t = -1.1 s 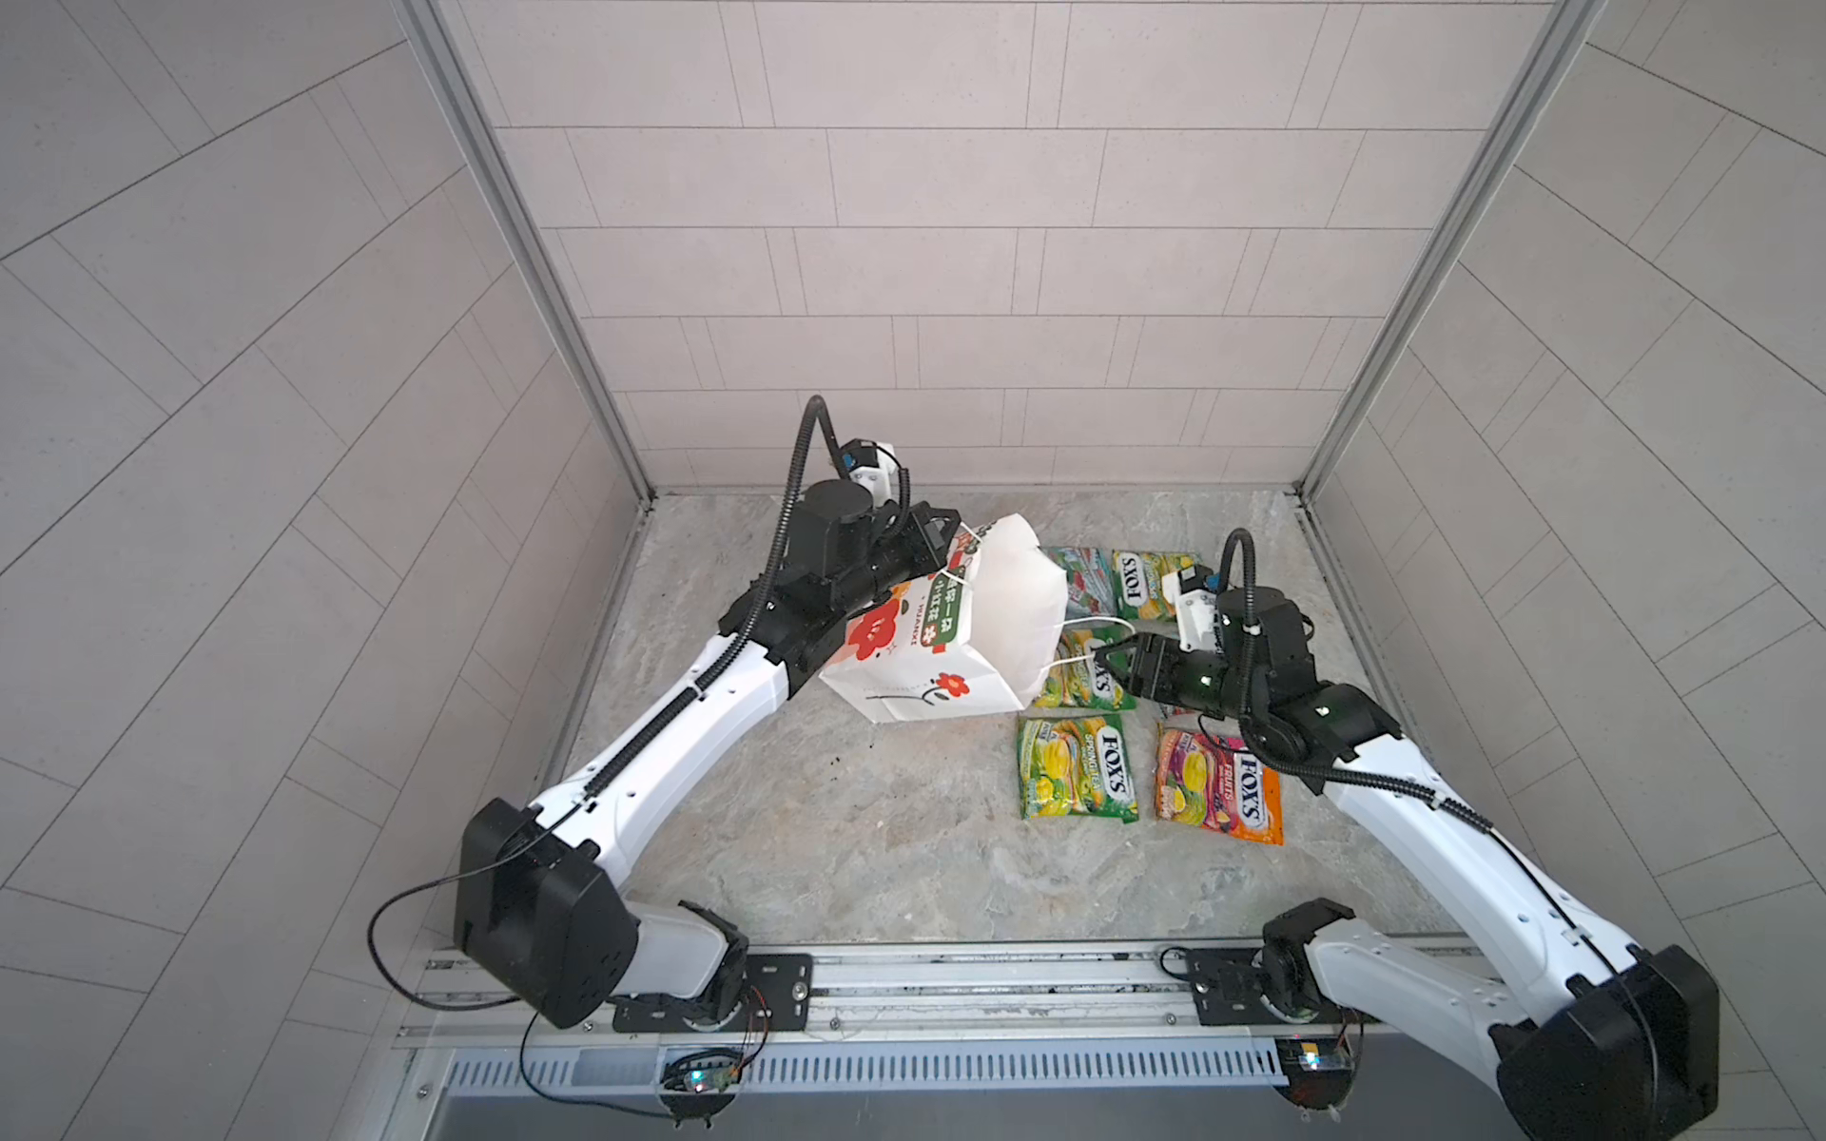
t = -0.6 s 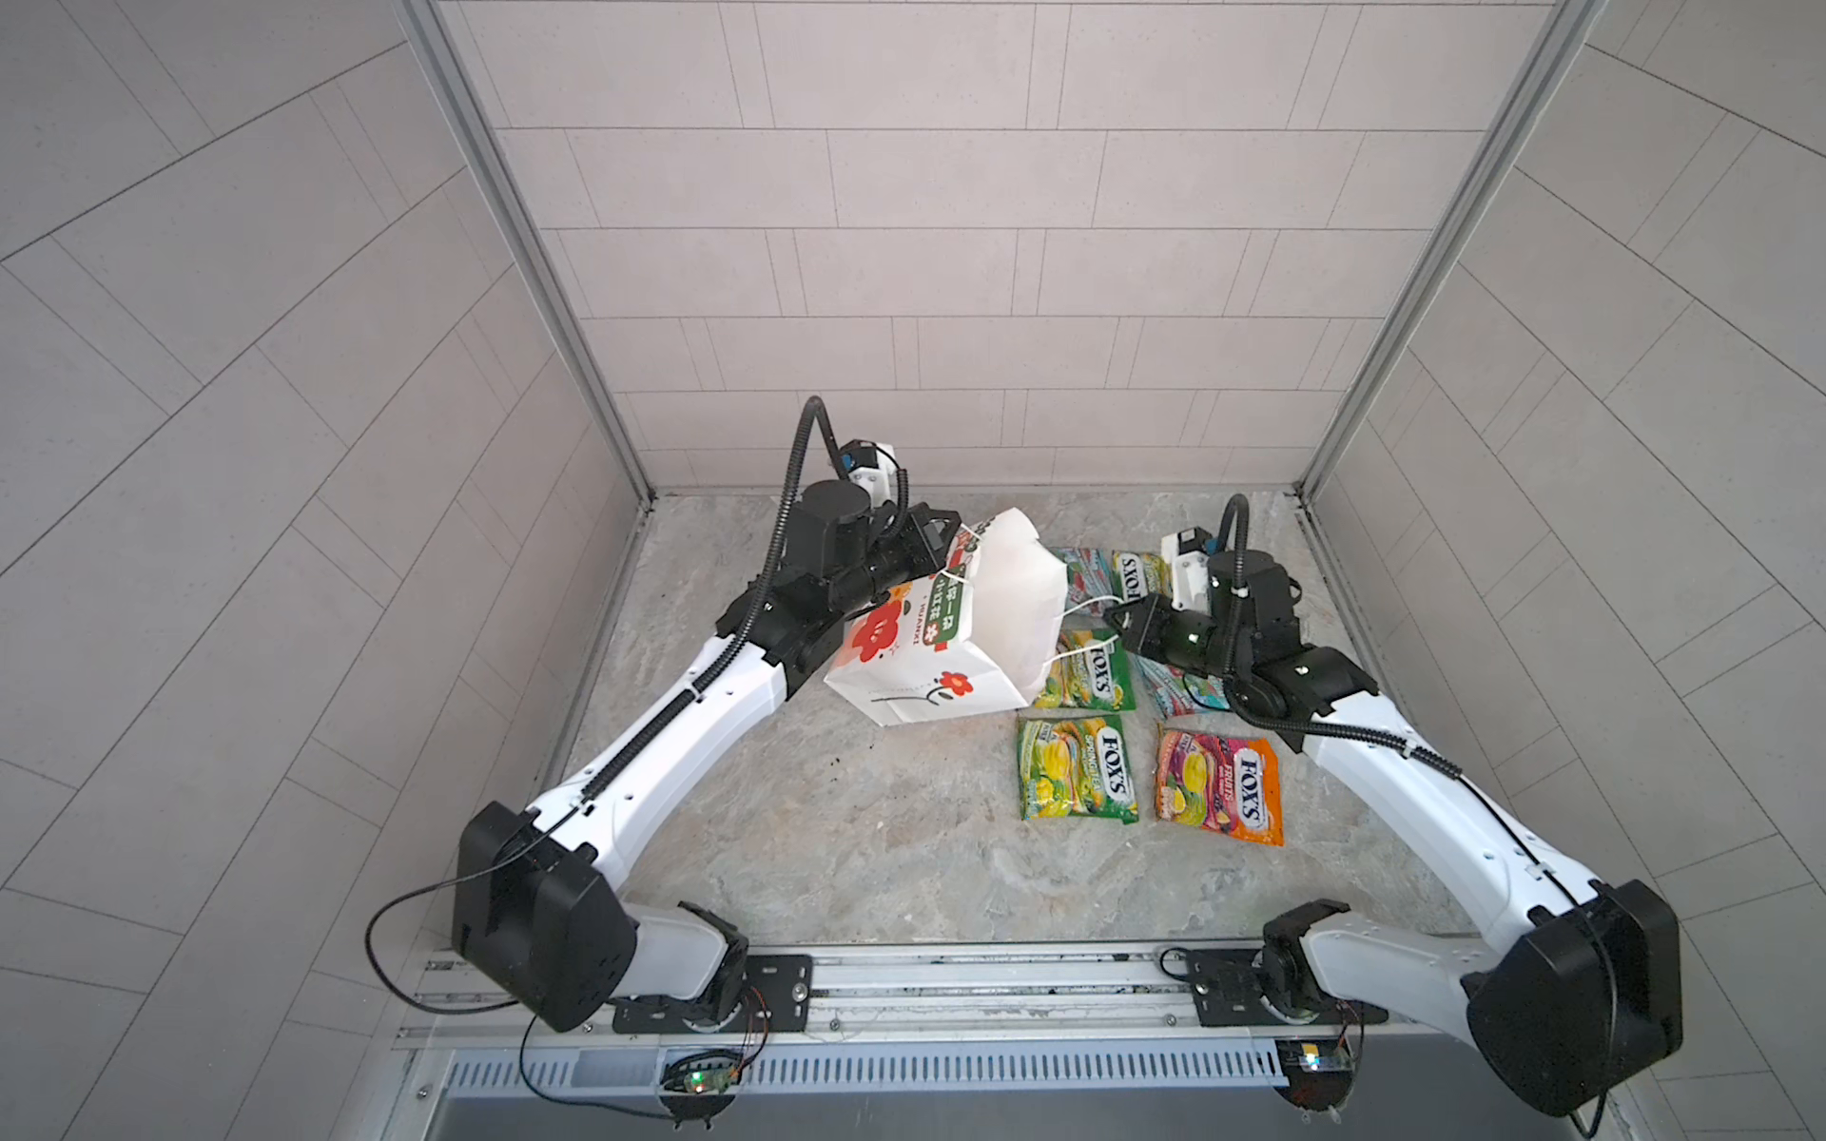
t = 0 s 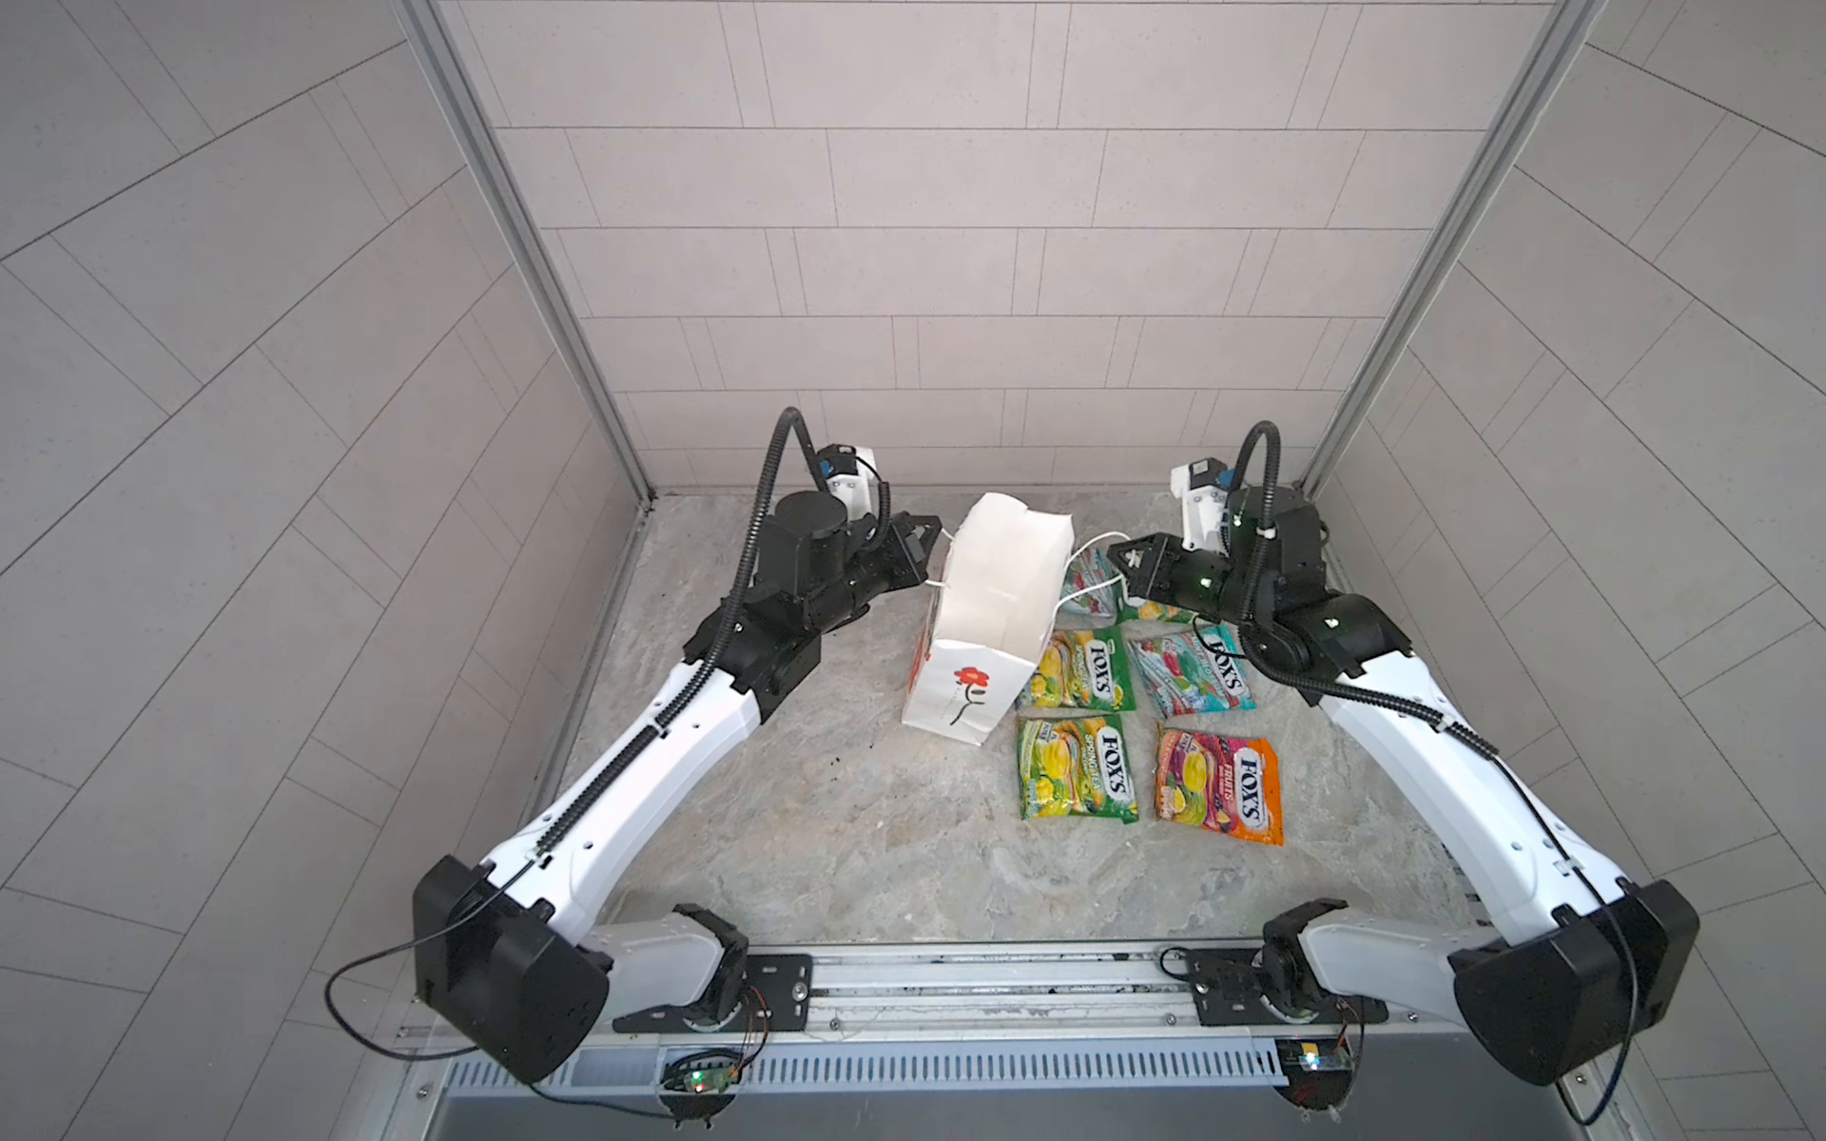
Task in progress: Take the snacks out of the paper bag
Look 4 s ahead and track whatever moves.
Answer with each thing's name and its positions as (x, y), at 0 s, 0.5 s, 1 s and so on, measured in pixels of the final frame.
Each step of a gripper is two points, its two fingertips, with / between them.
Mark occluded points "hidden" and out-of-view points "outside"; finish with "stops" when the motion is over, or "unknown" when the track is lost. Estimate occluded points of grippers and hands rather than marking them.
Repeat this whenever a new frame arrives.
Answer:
white paper bag with red flower print: (984, 616) (954, 617) (931, 619) stops
left gripper: (939, 528)/(927, 576) (922, 542)/(915, 591) (879, 563)/(879, 616) (816, 599)/(828, 654) (756, 640)/(796, 680) (683, 691)/(806, 659) (690, 678)/(795, 659) (690, 675)/(797, 662) (692, 659)/(800, 649)
right gripper: (1110, 559)/(1116, 545) (1086, 557)/(1074, 527) (1125, 590)/(1112, 549) (1189, 651)/(1196, 609) (1235, 697)/(1274, 668) (1236, 701)/(1344, 733) (1238, 691)/(1340, 731) (1224, 678)/(1320, 715) (1211, 672)/(1299, 701)

